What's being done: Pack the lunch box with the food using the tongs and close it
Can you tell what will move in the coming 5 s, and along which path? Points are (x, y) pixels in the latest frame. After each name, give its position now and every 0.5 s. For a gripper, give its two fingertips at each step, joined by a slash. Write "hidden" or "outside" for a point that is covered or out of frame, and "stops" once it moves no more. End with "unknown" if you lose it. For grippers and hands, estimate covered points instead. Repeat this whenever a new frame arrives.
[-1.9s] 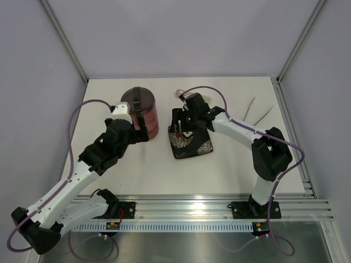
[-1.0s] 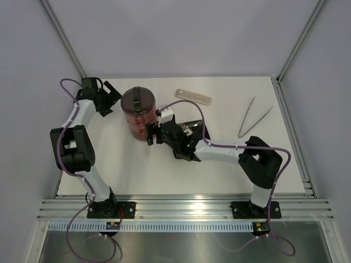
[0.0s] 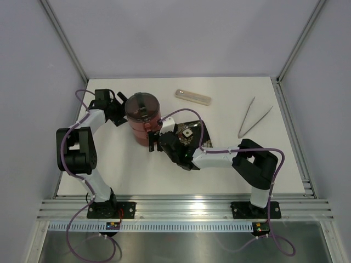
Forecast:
robot's left gripper: (127, 120)/(137, 108) (127, 120)/(137, 108) (126, 121)/(137, 110) (126, 120)/(137, 110) (126, 121)/(136, 110) (126, 122)/(137, 112) (122, 123)/(135, 112) (120, 124)/(133, 113) stops
robot's right gripper: (149, 139)/(165, 134) (147, 139)/(162, 134) (146, 141)/(160, 136) (150, 140)/(157, 137) (150, 140)/(157, 137) (151, 140)/(159, 138) (151, 143)/(163, 137) (154, 152)/(167, 145) (151, 152)/(165, 144) (155, 149)/(168, 141) (153, 146)/(165, 138)

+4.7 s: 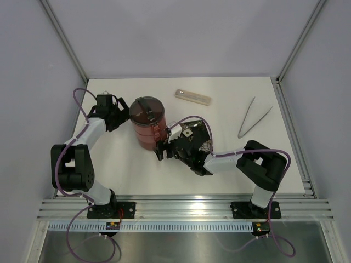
robot's right gripper: (154, 148)/(167, 140) (154, 144)/(166, 136) (159, 142)/(165, 138) (154, 147)/(164, 139) (155, 145)/(166, 136) (155, 142)/(168, 133) (157, 141)/(168, 132) (156, 140)/(166, 132) (160, 138)/(164, 134) (160, 138)/(165, 134) (168, 127)/(174, 123)

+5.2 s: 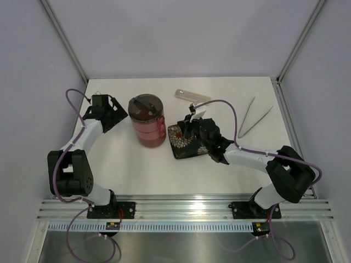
robot's left gripper: (112, 126)/(125, 115) (115, 130)/(127, 120) (116, 131)/(128, 121) (116, 131)/(128, 121) (117, 131)/(129, 121) (118, 134)/(130, 124) (119, 135)/(131, 124) (120, 139)/(131, 128) (121, 136)/(131, 126) (110, 135)/(122, 124) (108, 136)/(122, 125)
robot's right gripper: (179, 122)/(179, 122) (172, 125)/(172, 125) (166, 131)/(166, 131) (167, 130)/(167, 130) (165, 131)/(165, 131) (162, 135)/(162, 135) (157, 140)/(157, 140) (158, 138)/(158, 138) (150, 142)/(150, 142) (167, 134)/(168, 134) (179, 124)/(184, 122)

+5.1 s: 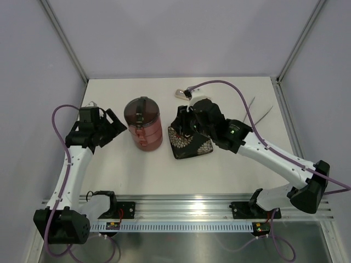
robot's left gripper: (112, 138)/(126, 127) (117, 149)/(131, 141) (128, 143)/(146, 142) (130, 134)/(148, 132) (134, 133)/(150, 132) (135, 134)/(148, 133) (135, 134)/(145, 133) (136, 134)/(144, 133) (135, 138)/(142, 137) (132, 139)/(147, 137) (134, 134)/(147, 133)
robot's right gripper: (172, 125)/(178, 123) (172, 138)/(180, 136) (188, 143)/(198, 141) (194, 145)/(205, 143) (194, 145)/(205, 143) (193, 145)/(204, 143) (192, 144)/(204, 141) (192, 143)/(203, 140) (193, 141)/(204, 138) (192, 139)/(203, 137) (192, 137)/(203, 134)

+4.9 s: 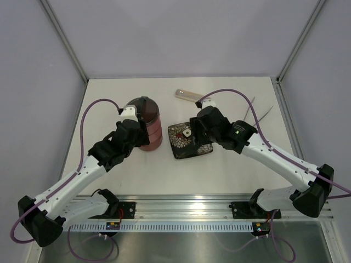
robot's left gripper: (134, 134)/(147, 133) (137, 133)/(145, 132) (134, 136)/(143, 135) (133, 137)/(141, 135) (137, 134)/(146, 133) (137, 140)/(146, 139) (132, 139)/(140, 138) (141, 133)/(141, 133) (142, 145)/(142, 145) (136, 143)/(136, 143) (142, 141)/(142, 141)

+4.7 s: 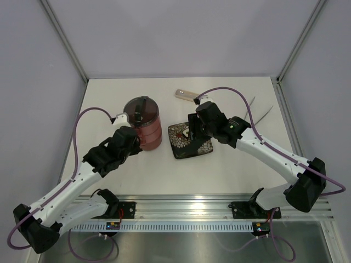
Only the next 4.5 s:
robot's left gripper: (138, 143)/(138, 143) (142, 140)/(142, 140) (142, 144)/(142, 144) (130, 142)/(130, 142) (133, 141)/(133, 141) (140, 140)/(140, 140) (142, 144)/(142, 144) (132, 148)/(132, 148) (130, 151)/(130, 151) (130, 151)/(130, 151)
robot's right gripper: (189, 134)/(200, 132) (190, 134)/(200, 132) (189, 133)/(200, 131) (189, 132)/(199, 130) (176, 135)/(184, 134) (174, 136)/(183, 135) (164, 139)/(173, 139) (154, 138)/(162, 139) (151, 139)/(159, 139) (146, 144)/(154, 144)

